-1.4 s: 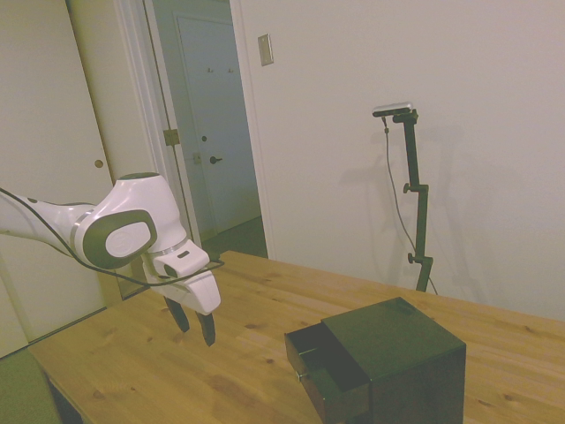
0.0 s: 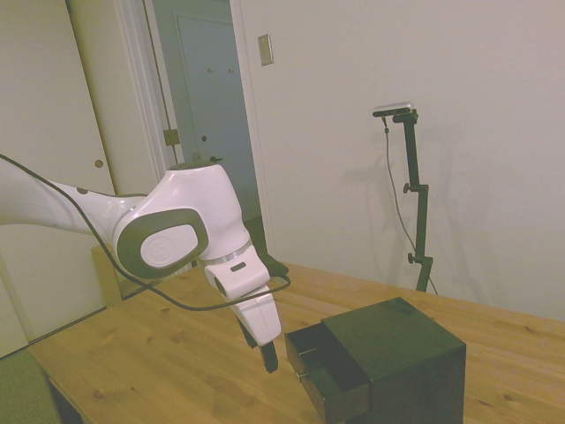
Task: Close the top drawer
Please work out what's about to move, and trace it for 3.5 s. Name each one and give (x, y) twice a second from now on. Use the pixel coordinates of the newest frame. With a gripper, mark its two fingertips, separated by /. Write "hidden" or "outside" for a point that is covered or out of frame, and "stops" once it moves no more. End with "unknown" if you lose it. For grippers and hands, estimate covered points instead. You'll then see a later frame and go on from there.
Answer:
black drawer with metal knob: (340, 367) (340, 367) (352, 363) (367, 358) (373, 356) (376, 355) (380, 354) (383, 352)
gripper: (273, 371)/(254, 345) (280, 361)/(267, 345) (293, 353)/(289, 348) (312, 348)/(312, 348) (313, 353)/(313, 353) (321, 354)/(321, 354) (338, 354)/(338, 354) (320, 357)/(320, 357)

